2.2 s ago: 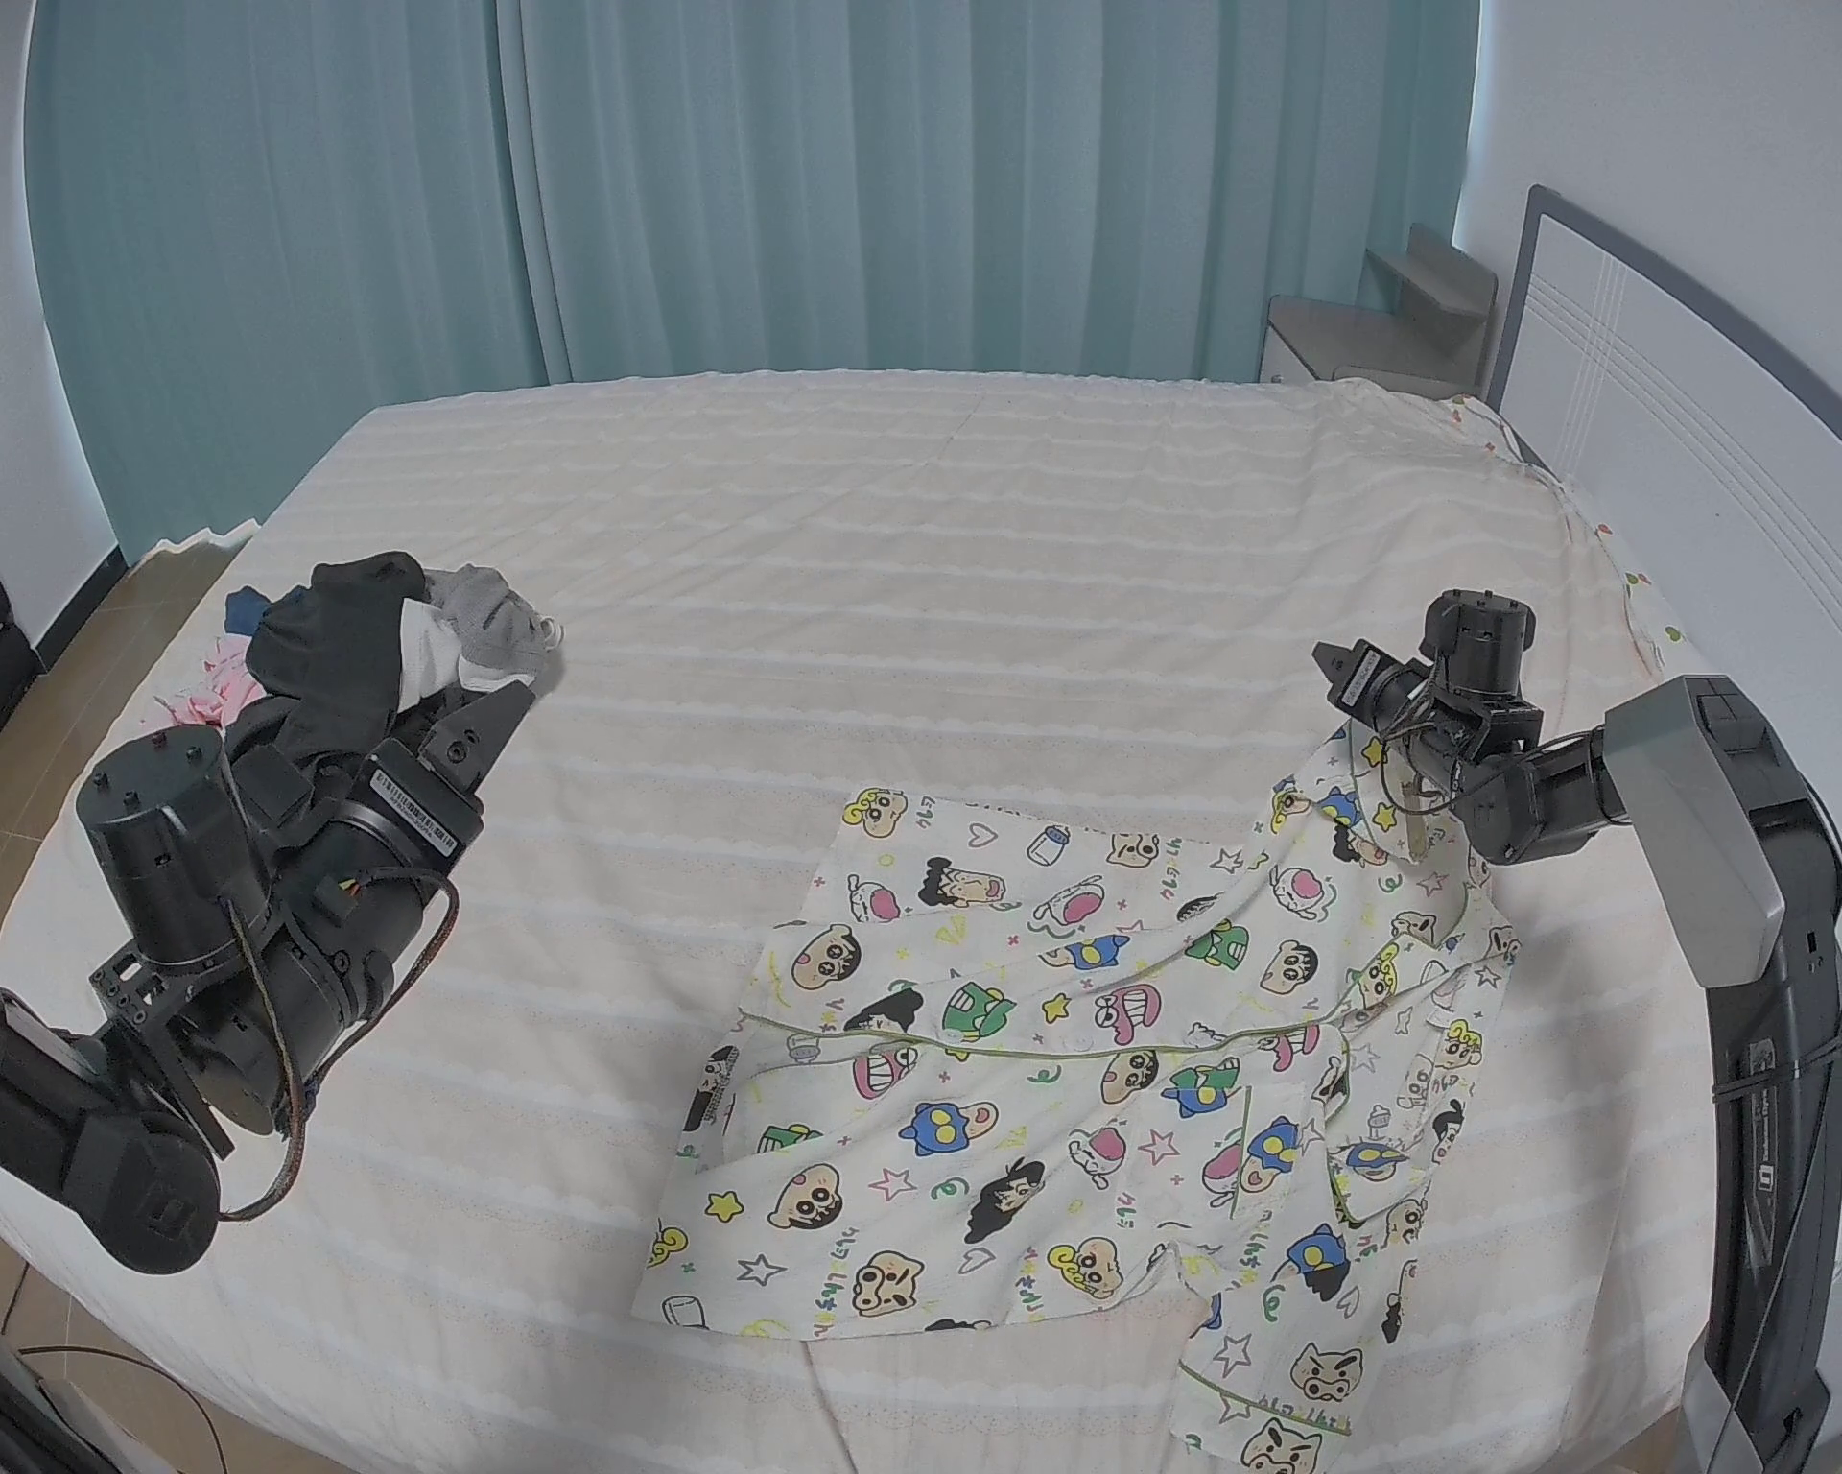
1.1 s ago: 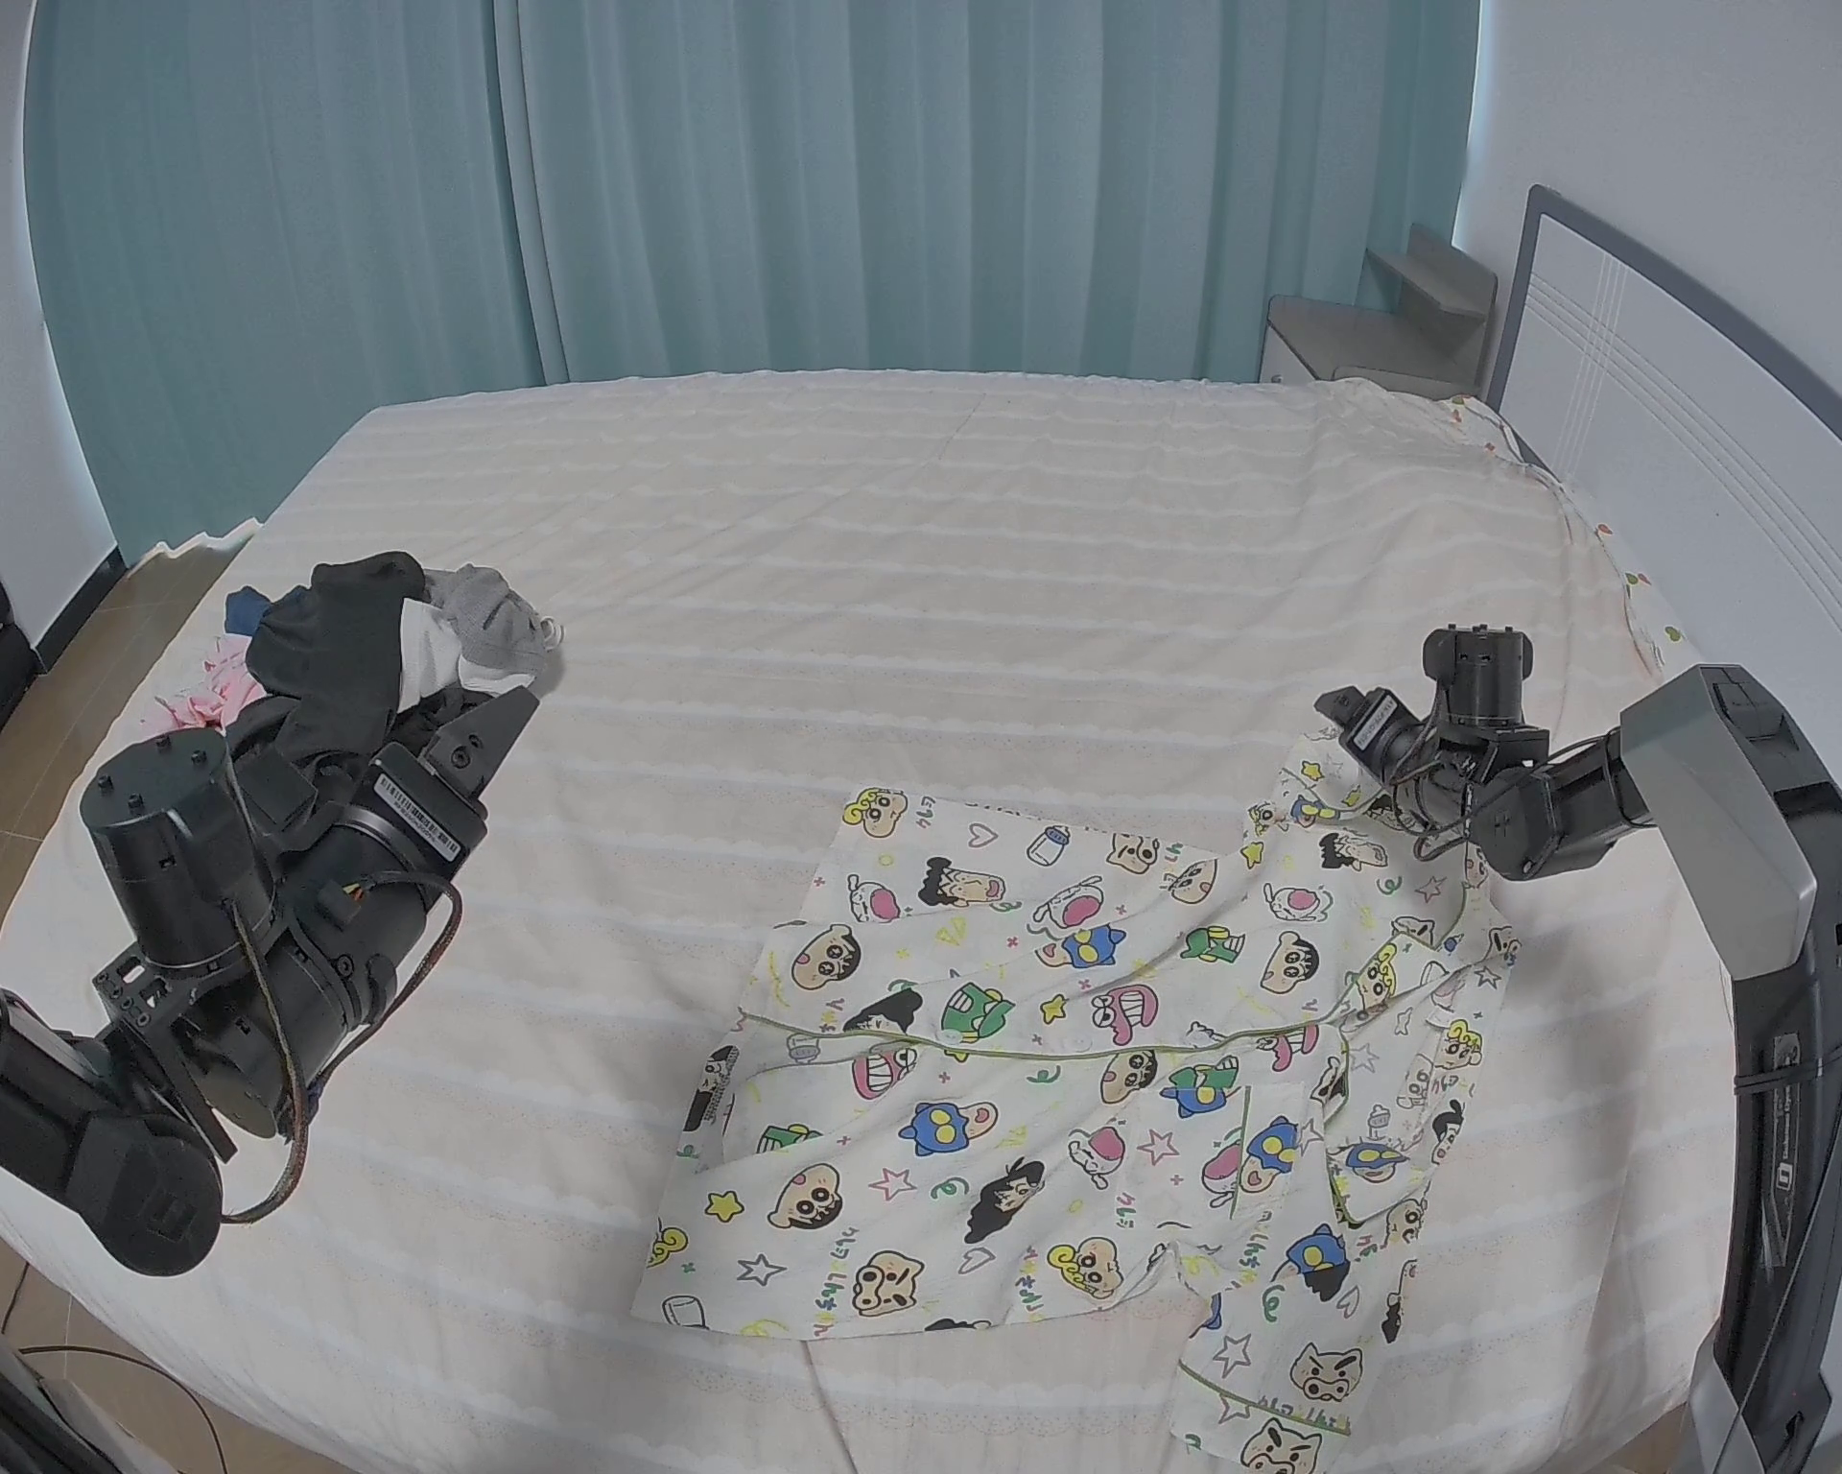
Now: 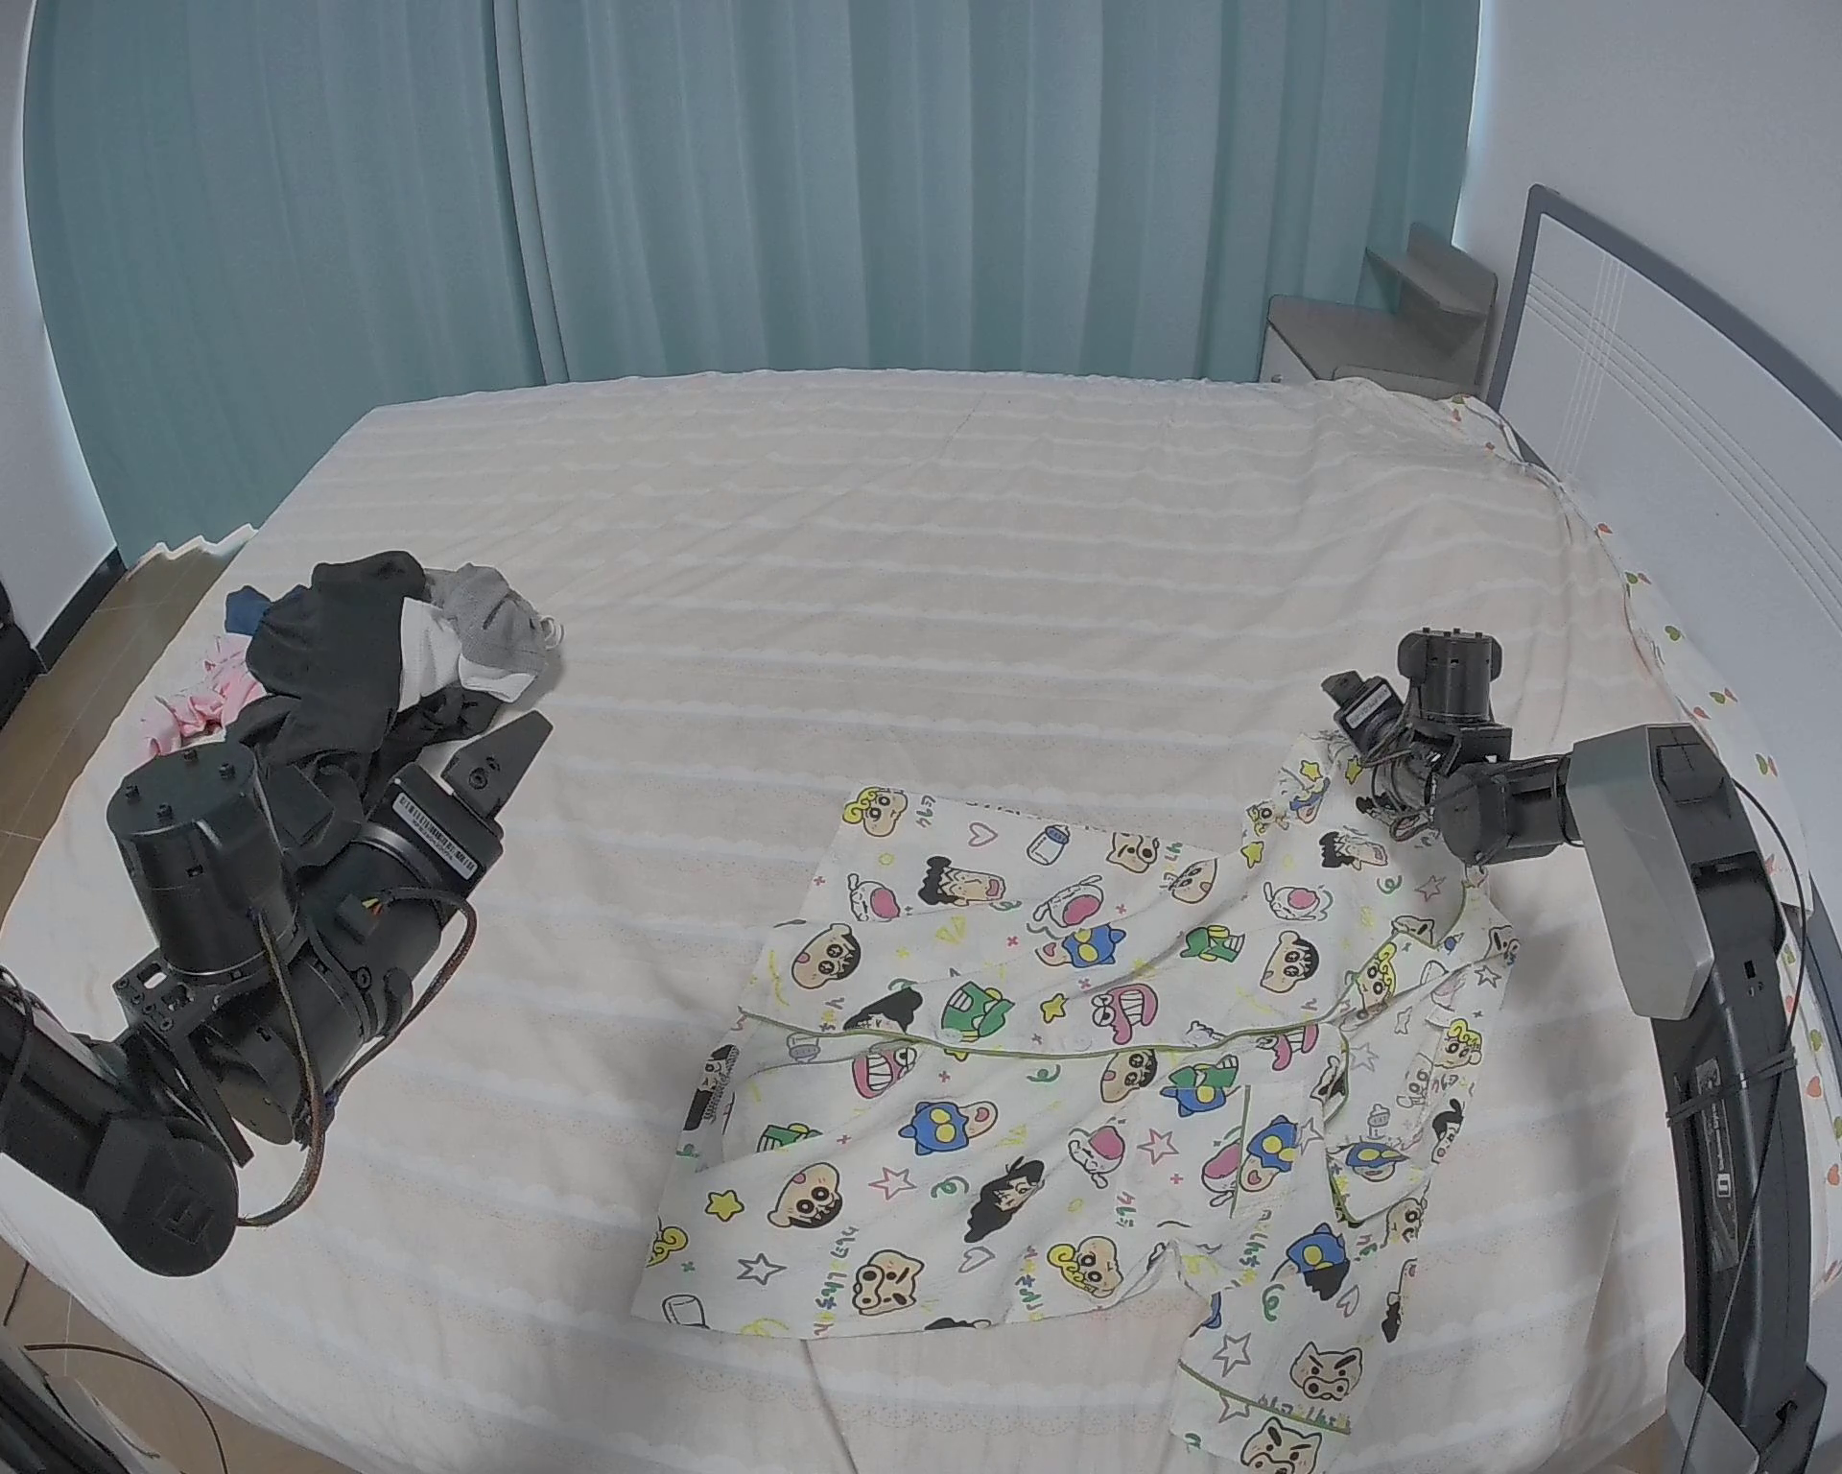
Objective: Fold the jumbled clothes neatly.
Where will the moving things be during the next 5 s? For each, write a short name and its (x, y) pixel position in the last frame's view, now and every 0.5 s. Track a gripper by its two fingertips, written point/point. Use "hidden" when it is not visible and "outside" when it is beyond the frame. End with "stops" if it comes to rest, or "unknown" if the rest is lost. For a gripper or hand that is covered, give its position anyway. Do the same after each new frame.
white cartoon-print pajama shirt: (1111, 1074) (1111, 1074) (1111, 1074) (1111, 1074) (1111, 1074) (1111, 1074) (1111, 1074) (1111, 1074) (1105, 1080) (1074, 1108) (1062, 1120)
left gripper: (550, 720)/(538, 714) (612, 819)/(602, 810) (673, 918)/(665, 907) (777, 1173)/(765, 1158) (796, 1329)/(793, 1318) (760, 1333)/(757, 1319) (740, 1333)/(735, 1322) (719, 1333)/(714, 1324) (676, 1339)/(671, 1330) (627, 1408)/(625, 1399) (607, 1399)/(604, 1391)
right gripper: (1324, 682)/(1344, 674) (1373, 668)/(1389, 658) (1422, 654)/(1433, 642) (1475, 882)/(1483, 869) (1501, 1017)/(1508, 1005) (1499, 1027)/(1508, 1016) (1492, 1040)/(1499, 1029) (1485, 1054)/(1491, 1042) (1479, 1088)/(1488, 1074) (1465, 1137)/(1471, 1126) (1428, 1166)/(1433, 1154)

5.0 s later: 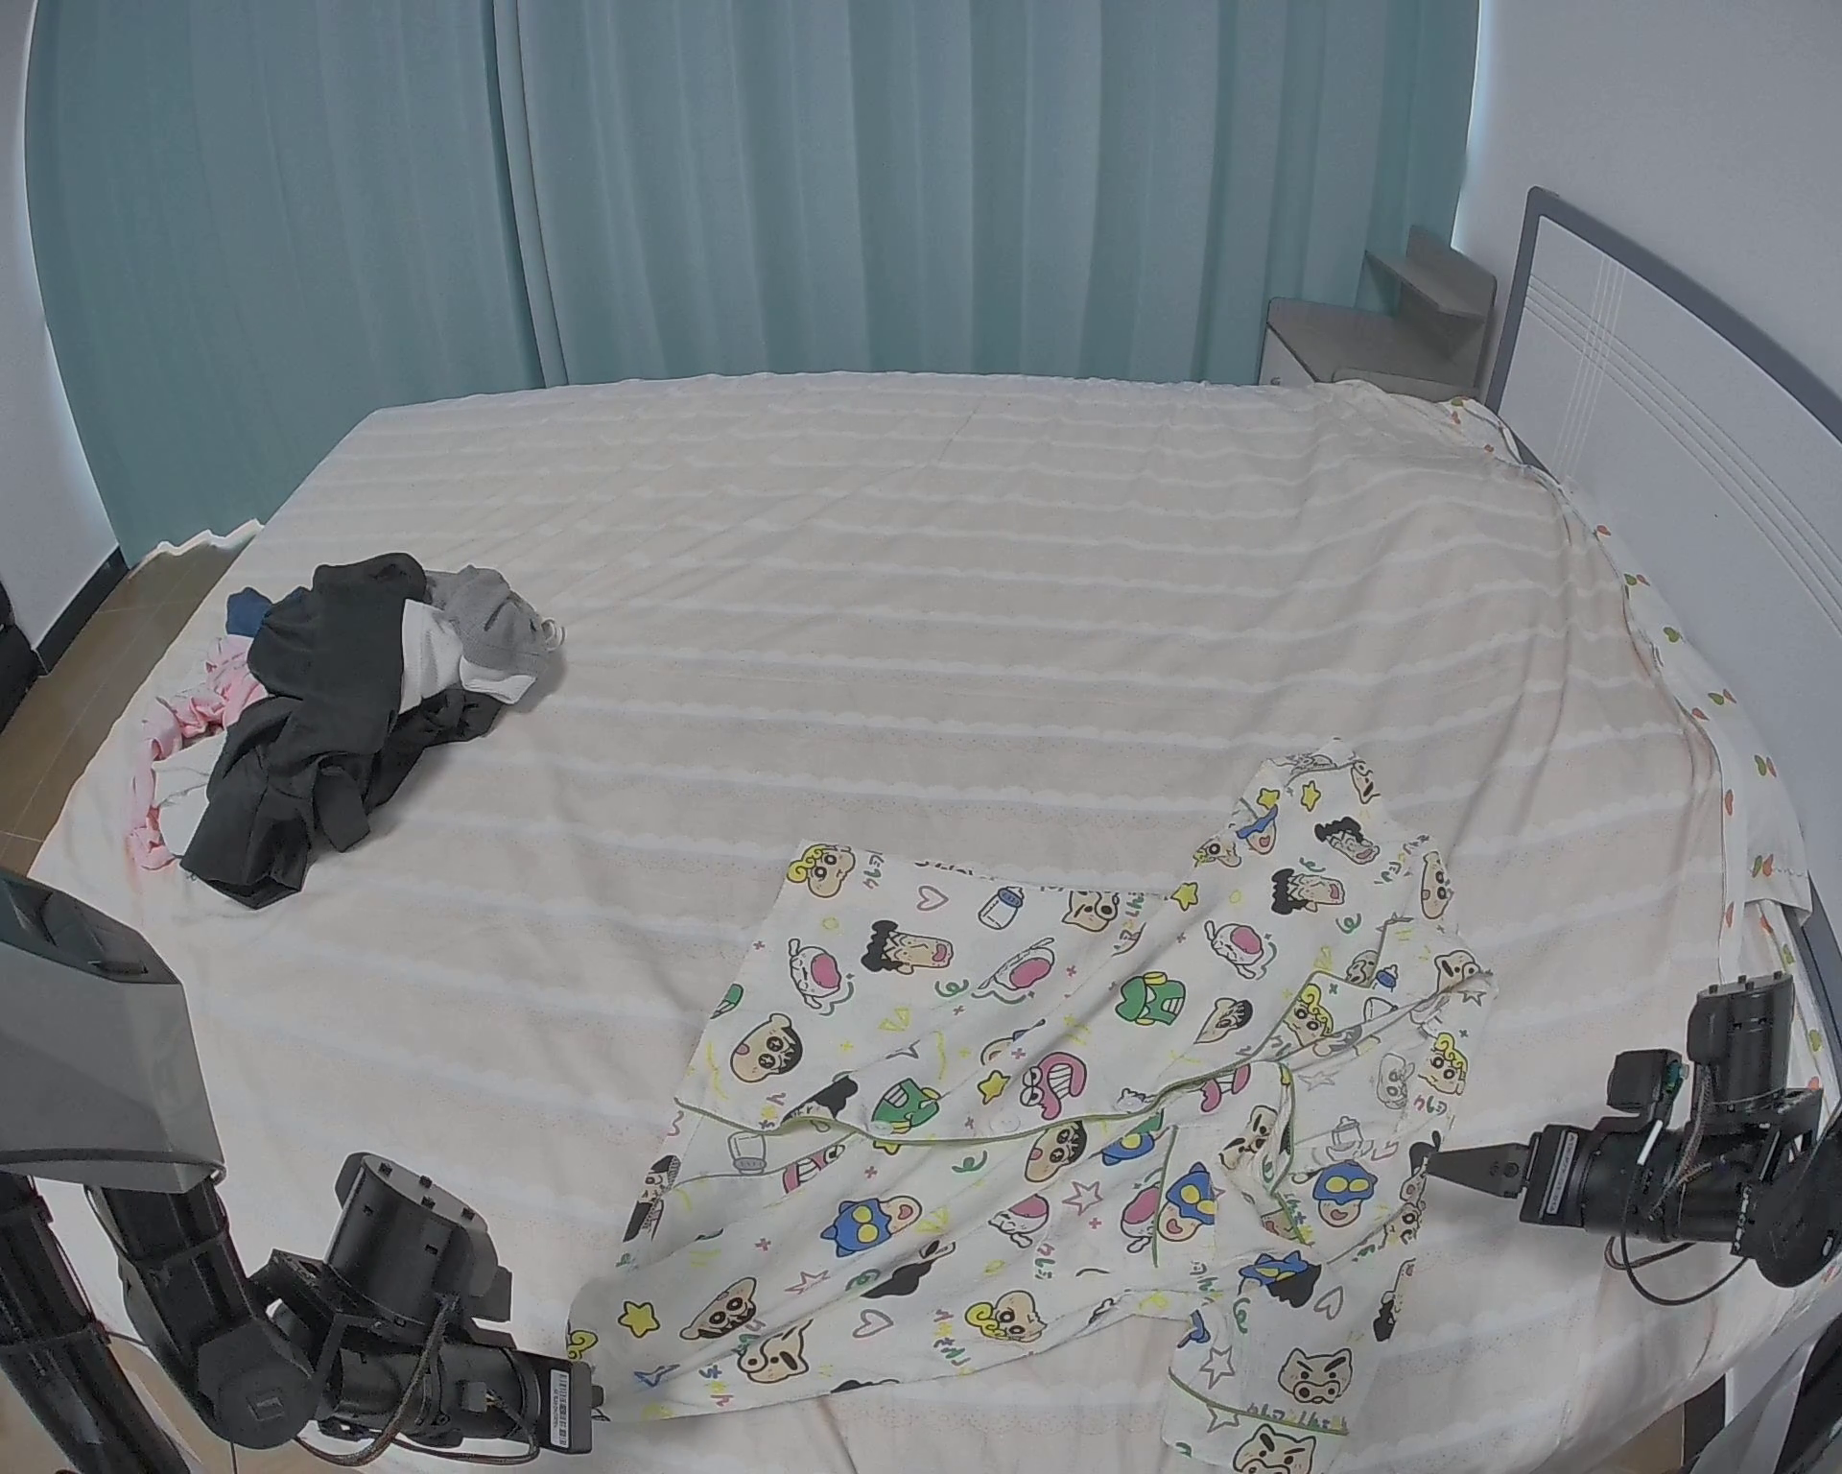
left gripper: (607, 1399)/(604, 1391) (609, 1397)/(606, 1386) (611, 1395)/(608, 1383) (612, 1388)/(610, 1376) (611, 1388)/(608, 1376) (612, 1388)/(609, 1376) (611, 1388)/(608, 1376) (614, 1389)/(611, 1377) (616, 1393)/(613, 1379) (669, 1340)/(659, 1324) (687, 1221)/(678, 1209)
right gripper: (1428, 1166)/(1433, 1154) (1391, 1108)/(1396, 1097) (1407, 1080)/(1413, 1068) (1496, 1046)/(1500, 1030) (1520, 1038)/(1526, 1026) (1479, 1034)/(1486, 1023) (1471, 1029)/(1478, 1017) (1497, 990)/(1504, 978) (1499, 952)/(1507, 940) (1516, 986)/(1524, 974) (1490, 1077)/(1496, 1065)

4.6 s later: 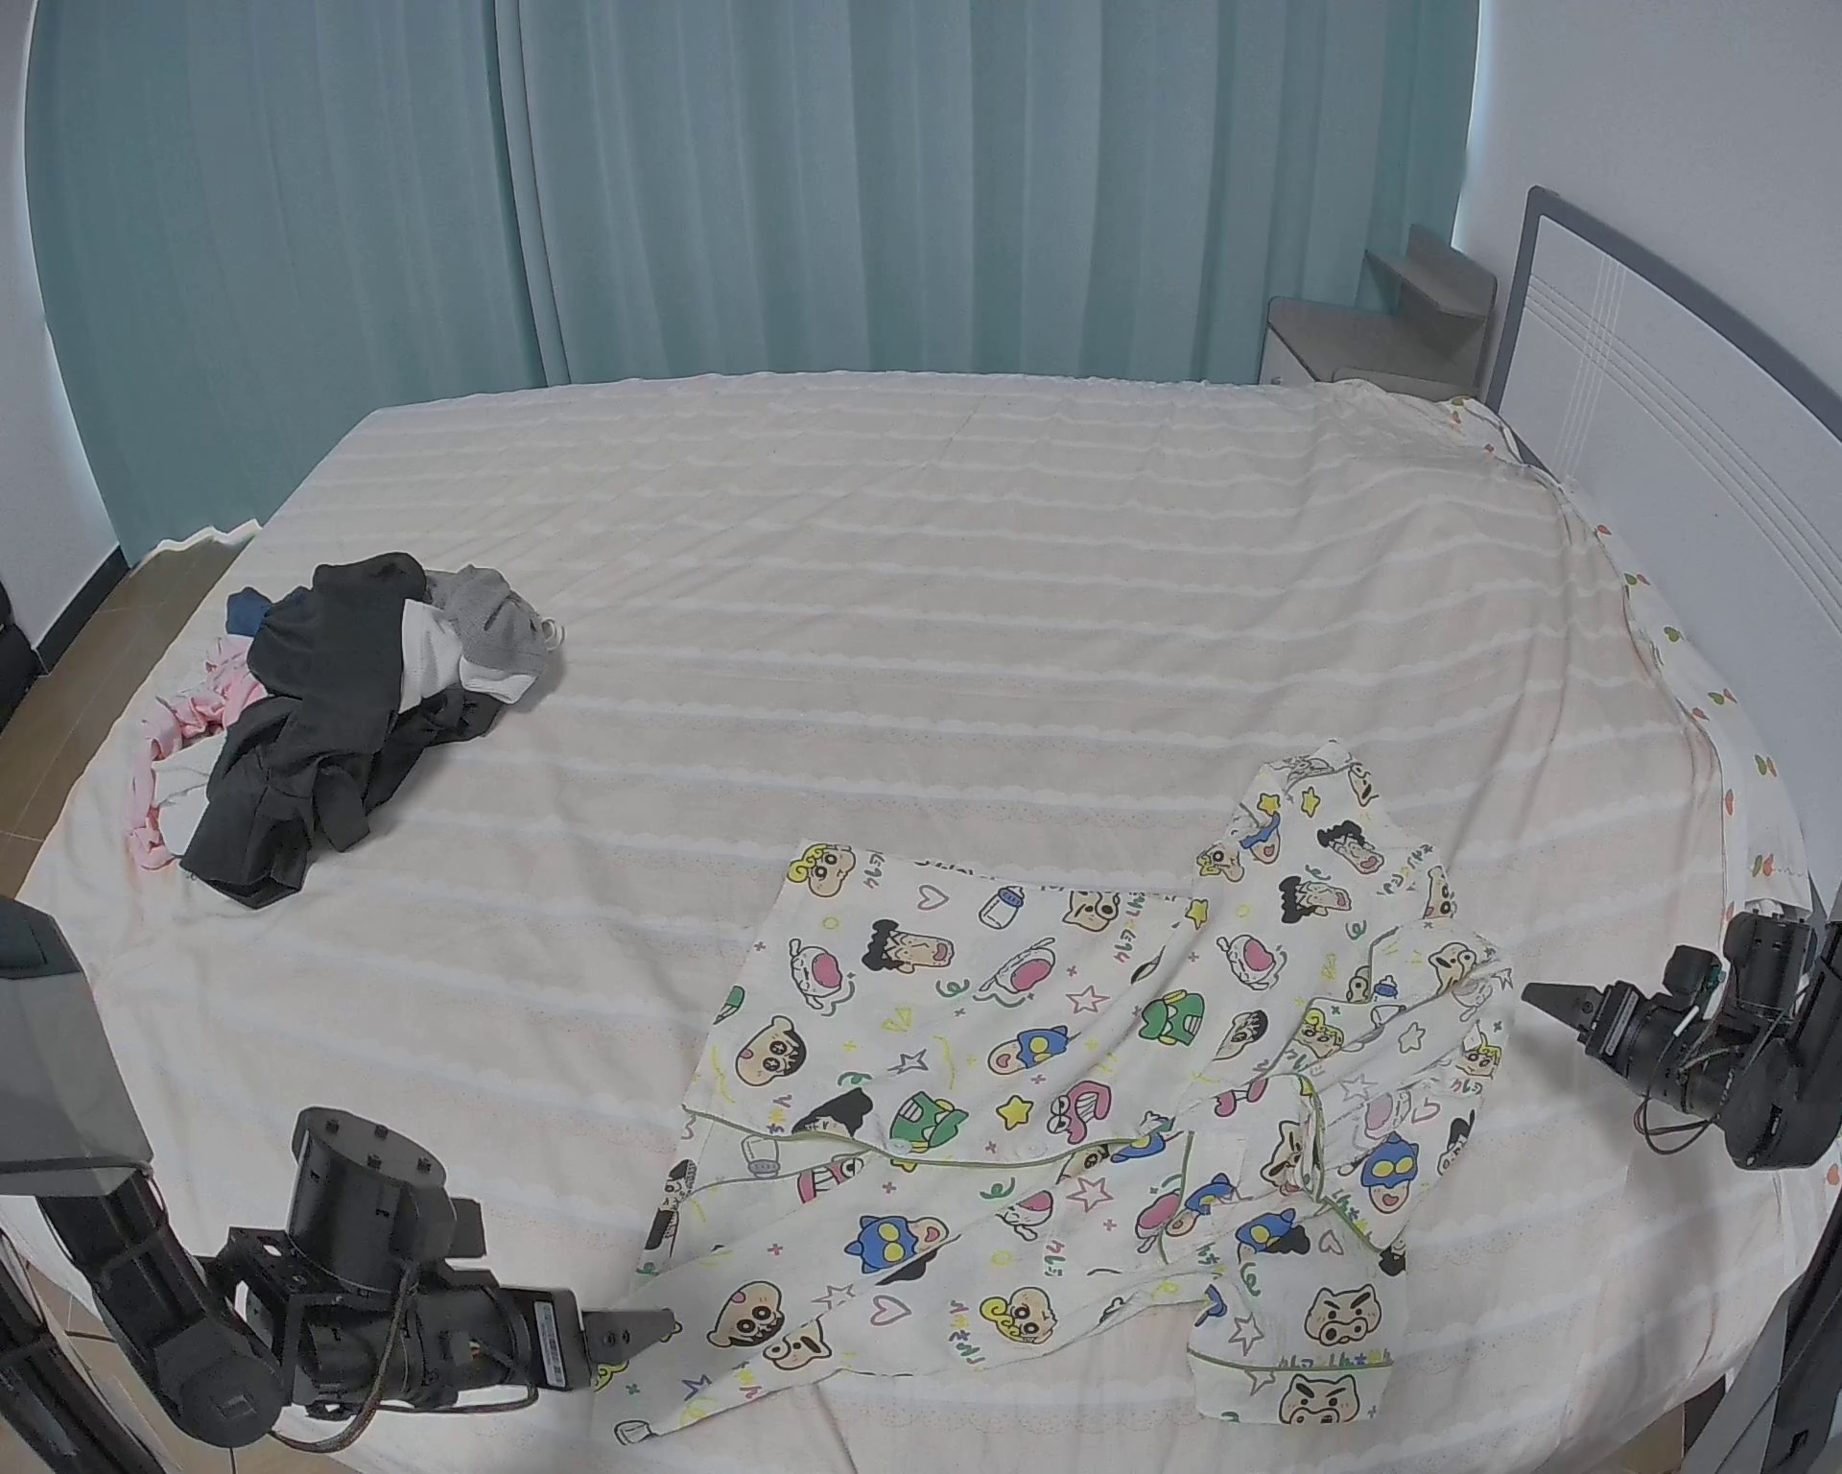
white cartoon-print pajama shirt: (1076, 1105) (1074, 1091) (1068, 1039) (1063, 986) (1059, 944) (1059, 944) (1063, 947) (1067, 949) (1078, 961) (1091, 973) (1100, 981)
left gripper: (682, 1327)/(671, 1310) (688, 1195)/(679, 1183) (698, 1183)/(689, 1172) (708, 1172)/(698, 1161) (717, 1166)/(706, 1153) (717, 1177)/(708, 1163) stops
right gripper: (1520, 996)/(1528, 985) (1482, 1097)/(1488, 1085) (1402, 1104)/(1408, 1093) (1322, 1111)/(1328, 1100) (1262, 1116)/(1267, 1104) (1281, 1111)/(1286, 1097) (1307, 1123)/(1313, 1111) (1347, 1132)/(1353, 1121) (1392, 1159)/(1398, 1148) (1438, 1196)/(1444, 1185) (1458, 1242)/(1464, 1231)

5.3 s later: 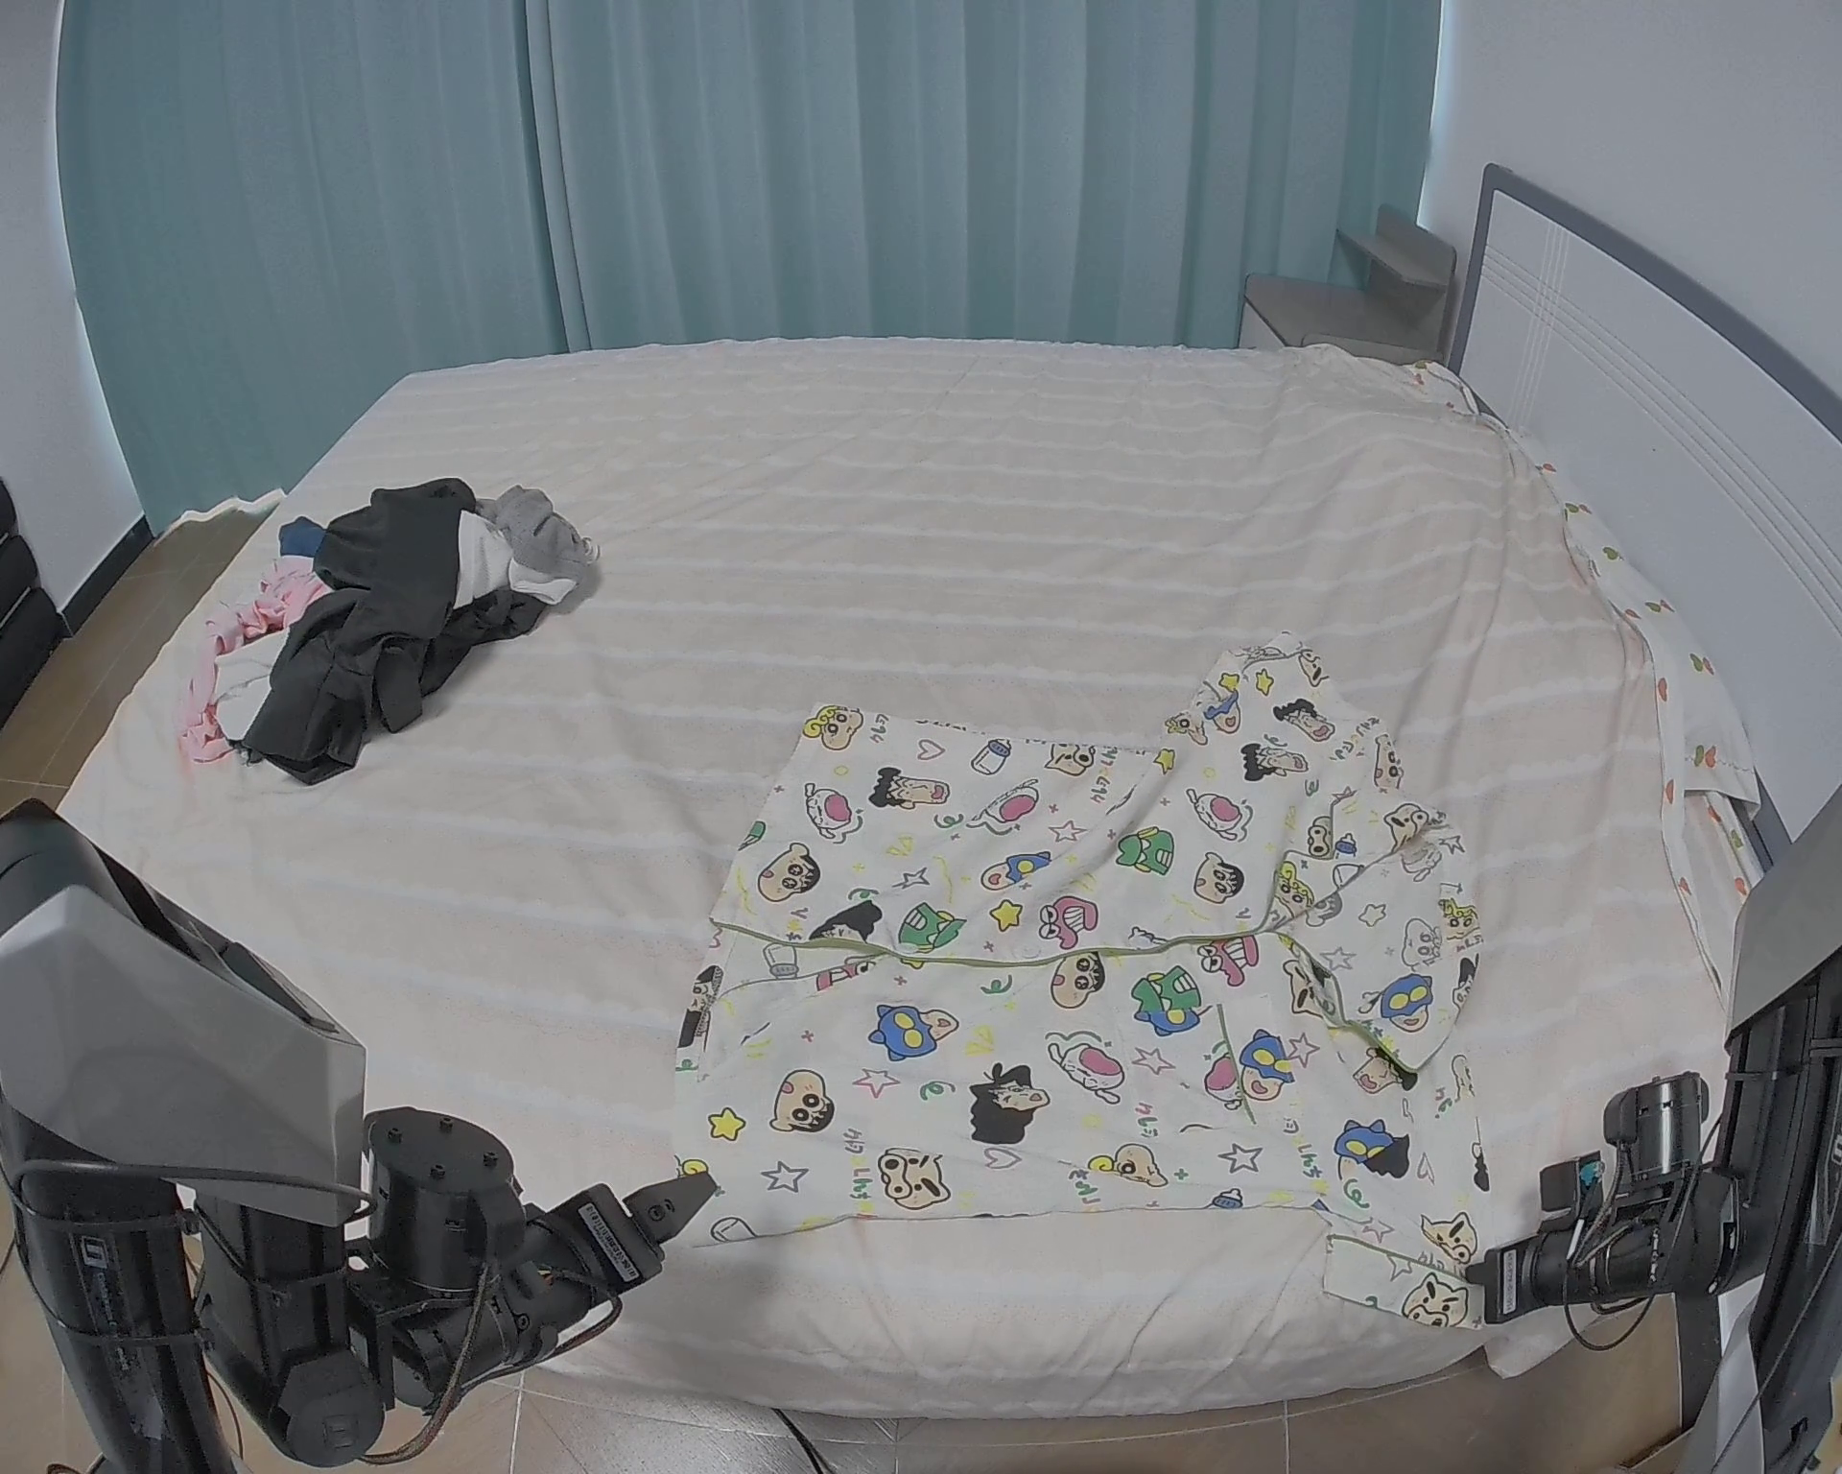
right gripper: (1465, 1275)/(1471, 1264) (1479, 1301)/(1485, 1290) (1500, 1256)/(1507, 1244) (1521, 1210)/(1529, 1199) (1523, 1120)/(1528, 1108) (1422, 1025)/(1430, 1013) (1396, 970)/(1459, 1057) (1392, 970)/(1457, 1057) (1406, 977)/(1441, 1024) (1420, 993)/(1430, 1008) (1438, 1033)/(1444, 1043)

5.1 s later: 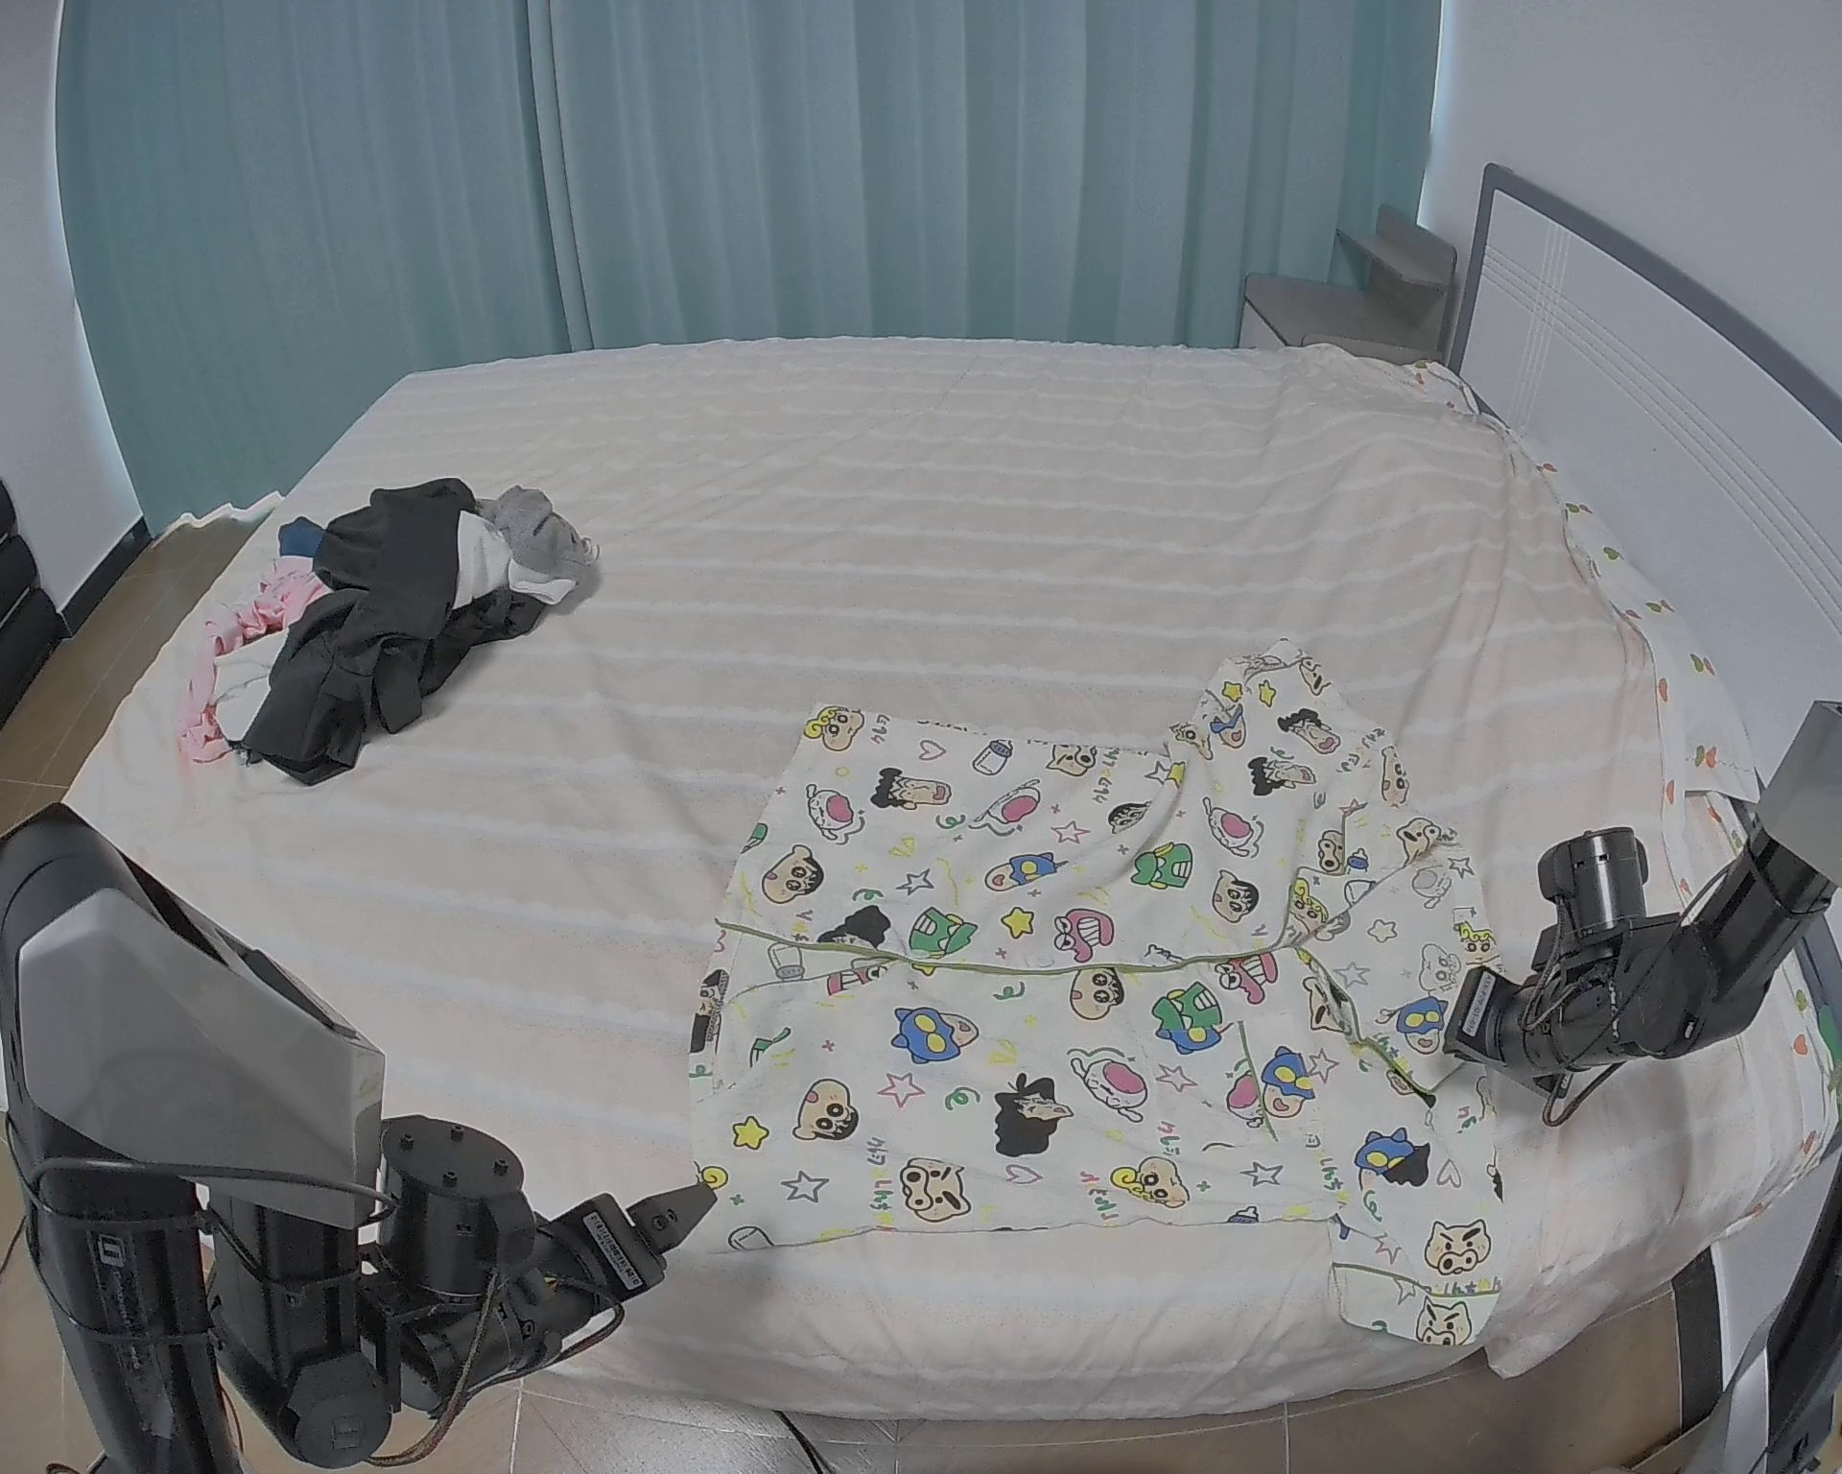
right gripper: (1442, 1042)/(1448, 1051) (1399, 967)/(1471, 1062) (1390, 1010)/(1454, 1111) (1391, 1001)/(1429, 1060) (1393, 992)/(1404, 1009) (1399, 980)/(1405, 983) (1406, 966)/(1414, 964) (1413, 953)/(1422, 944) (1406, 933)/(1415, 924) (1399, 914)/(1407, 903) (1402, 892)/(1411, 880)

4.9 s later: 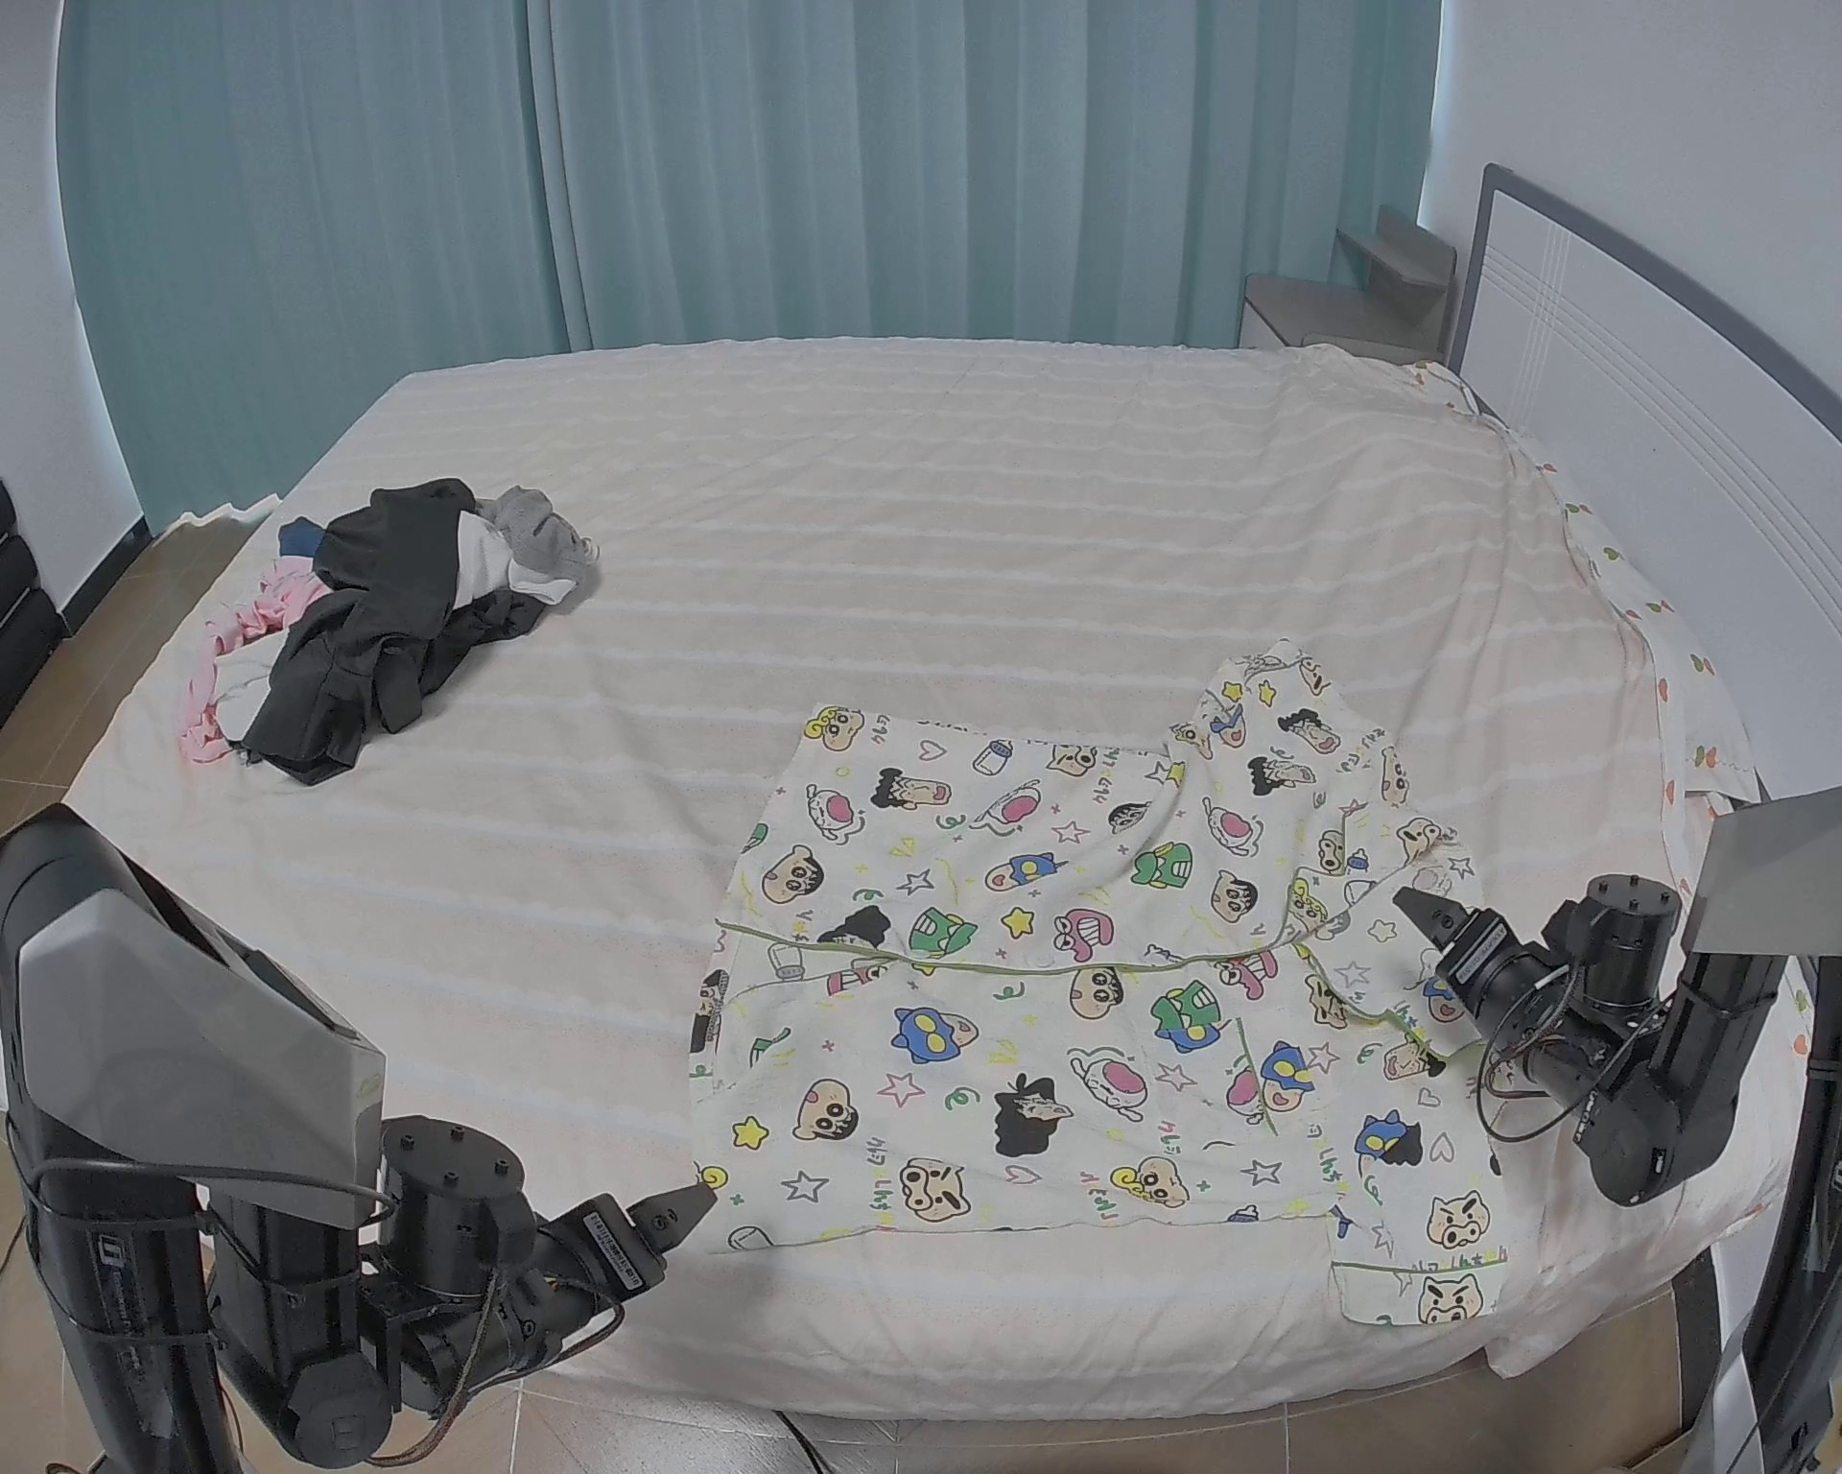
white cartoon-print pajama shirt: (1117, 990) (1117, 990) (1117, 990) (1168, 993) (1220, 996) (1228, 1033) (1236, 1069) stops
left gripper: (717, 1195)/(708, 1186) (702, 1170)/(692, 1160) (688, 1146)/(676, 1134) (684, 1074)/(672, 1062) (679, 1002)/(668, 990) (775, 1036)/(765, 1023) (870, 1070)/(861, 1056) (910, 1092)/(903, 1078) (937, 1111)/(930, 1097) (943, 1133)/(949, 1099) (930, 1149)/(938, 1088)
right gripper: (1393, 898)/(1402, 887) (1436, 867)/(1446, 855) (1479, 835)/(1491, 823) (1482, 819)/(1494, 808) (1485, 803)/(1497, 792) (1479, 808)/(1490, 797) (1472, 814)/(1484, 802) (1469, 819)/(1480, 807) stops

